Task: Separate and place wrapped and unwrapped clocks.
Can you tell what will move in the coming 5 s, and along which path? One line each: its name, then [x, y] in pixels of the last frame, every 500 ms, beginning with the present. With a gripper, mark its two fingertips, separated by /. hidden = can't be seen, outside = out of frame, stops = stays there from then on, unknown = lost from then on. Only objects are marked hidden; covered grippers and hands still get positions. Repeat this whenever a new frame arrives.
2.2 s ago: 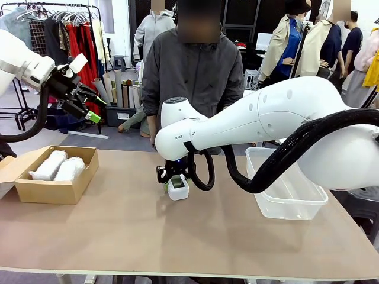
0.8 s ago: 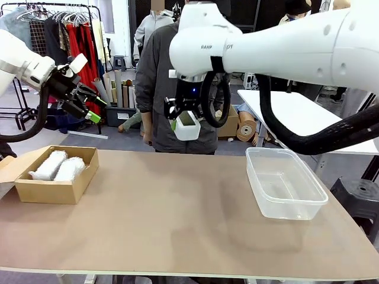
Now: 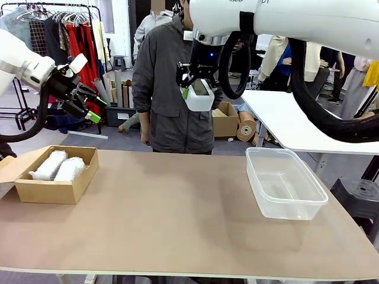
white digital clock: [198, 95] [198, 96] [198, 96] [198, 96] [209, 99] [221, 102] [251, 113] [273, 134] [277, 139] [277, 143] [280, 160]
robot's right gripper: [208, 97]/[186, 97] [208, 98]/[186, 98] [208, 98]/[186, 98] [208, 98]/[186, 98] [208, 98]/[186, 98] [230, 104]/[208, 104] [260, 115]/[239, 113] [281, 134]/[259, 132] [285, 140]/[263, 138] [285, 142]/[263, 140] [288, 161]/[268, 159]

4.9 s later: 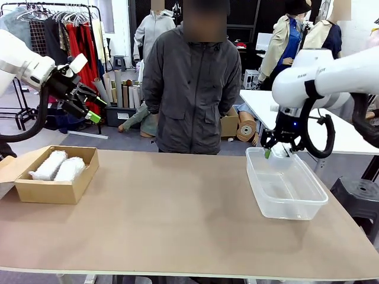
white digital clock: [280, 157] [280, 172] [285, 182] [287, 190] [287, 193] [286, 196] stops
robot's right gripper: [288, 158]/[268, 156] [289, 174]/[269, 172] [295, 183]/[275, 181] [296, 191]/[277, 189] [295, 194]/[276, 192] [295, 197]/[275, 195] [298, 194]/[274, 192] [299, 187]/[274, 185] [298, 190]/[274, 188] [297, 159]/[275, 161] [284, 133]/[271, 143]

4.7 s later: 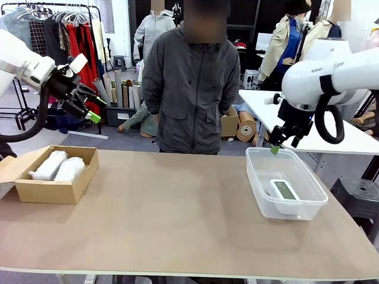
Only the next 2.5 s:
robot's right gripper: [294, 147]/[274, 152] [275, 126]/[266, 136] [265, 117]/[268, 125] [255, 106]/[262, 116] [256, 107]/[262, 116] [253, 107]/[259, 116]

